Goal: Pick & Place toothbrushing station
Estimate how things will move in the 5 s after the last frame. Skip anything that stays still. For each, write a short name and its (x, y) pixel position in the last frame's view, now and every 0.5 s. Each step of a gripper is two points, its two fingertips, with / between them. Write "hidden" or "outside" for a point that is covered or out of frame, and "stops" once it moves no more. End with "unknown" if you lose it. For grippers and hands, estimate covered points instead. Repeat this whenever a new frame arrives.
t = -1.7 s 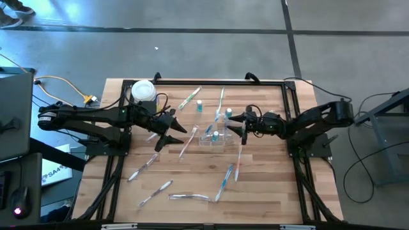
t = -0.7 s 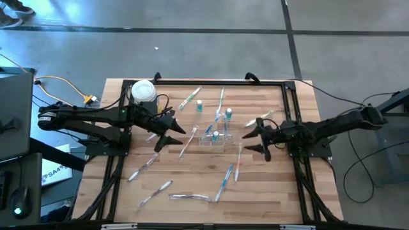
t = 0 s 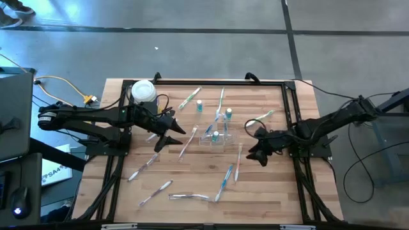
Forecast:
orange wrapped toothbrush: (238, 162) (238, 162) (238, 162) (238, 162) (239, 162) (245, 162) (249, 160) (254, 154) (247, 126) (233, 122) (232, 124)
robot's right gripper: (246, 158)/(248, 153) (240, 162)/(245, 159) (237, 157)/(243, 156) (237, 158)/(244, 156) (238, 155)/(244, 154) (243, 155)/(243, 155) (248, 154)/(248, 154) (249, 149)/(249, 149) (245, 118)/(245, 117) (228, 118)/(228, 118) (233, 119)/(233, 119)

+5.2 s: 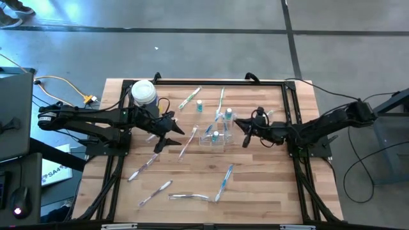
orange wrapped toothbrush: (234, 125) (231, 126) (228, 126) stops
purple wrapped toothbrush: (143, 167) (143, 167) (143, 167) (143, 167) (143, 167) (143, 167) (143, 167) (143, 167) (144, 166) (146, 165) (151, 161)
robot's left gripper: (185, 134)/(182, 144) (185, 130)/(184, 140) (185, 130)/(183, 140) (184, 130)/(183, 140) (183, 132)/(182, 142) (163, 143)/(166, 149) (149, 156)/(155, 162) (146, 157)/(151, 164) (149, 159)/(153, 166) (150, 160)/(150, 160) (154, 156)/(154, 156)
robot's right gripper: (234, 119)/(234, 119) (233, 121)/(233, 121) (230, 123)/(230, 123) (228, 126)/(229, 126) (226, 130)/(230, 122) (226, 130)/(230, 121) (226, 130)/(230, 121) (226, 131)/(229, 122) (226, 139)/(228, 128) (228, 146)/(227, 135) (228, 146)/(227, 135)

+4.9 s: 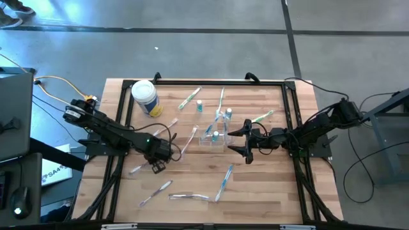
purple wrapped toothbrush: (147, 164) (166, 152) (185, 141) (196, 133) (201, 130) stops
robot's left gripper: (155, 157)/(155, 157) (164, 140)/(164, 140) (190, 132)/(190, 132) (197, 129)/(197, 129) (204, 125)/(204, 125) (203, 124)/(203, 124) (206, 127)/(206, 127) (204, 128)/(204, 128) (204, 127)/(204, 128) (204, 126)/(205, 130) (204, 124)/(205, 132)

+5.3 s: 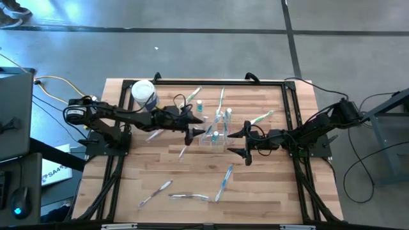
robot's left gripper: (204, 123)/(206, 131) (201, 123)/(203, 132) (197, 122)/(199, 131) (176, 124)/(178, 134) (165, 130)/(167, 139) (165, 127)/(170, 134) (162, 124)/(168, 131) (161, 123)/(166, 130) (160, 129)/(165, 135) (161, 134)/(163, 137) (162, 135)/(163, 135)

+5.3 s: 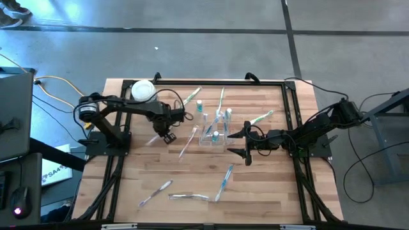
pink wrapped toothbrush: (162, 134) (167, 127) (182, 124) (198, 131) (196, 134) (202, 128) (205, 123) (205, 124) (205, 125) stops
robot's left gripper: (162, 133)/(162, 133) (168, 127)/(168, 127) (187, 124)/(187, 125) (198, 134)/(198, 135) (198, 136)/(198, 136) (204, 127)/(204, 128) (206, 123)/(206, 123) (207, 126)/(207, 126) (207, 127)/(207, 128) stops

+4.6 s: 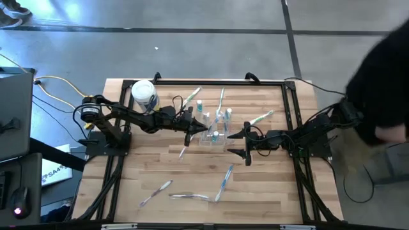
robot's left gripper: (208, 129)/(208, 129) (207, 129)/(207, 131) (207, 129)/(207, 131) (207, 128)/(206, 134) (207, 127)/(206, 135) (207, 126)/(206, 134) (203, 126)/(201, 134) (198, 129)/(196, 138) (197, 134)/(194, 142) (192, 150)/(187, 158) (186, 169)/(179, 176)
robot's right gripper: (227, 149)/(227, 138) (227, 149)/(227, 138) (227, 149)/(227, 137) (227, 148)/(227, 137) (227, 148)/(227, 137) (227, 149)/(227, 138) (237, 143)/(238, 132) (243, 162)/(239, 150) (236, 173)/(232, 161) (229, 180)/(225, 170) (227, 193)/(222, 183)

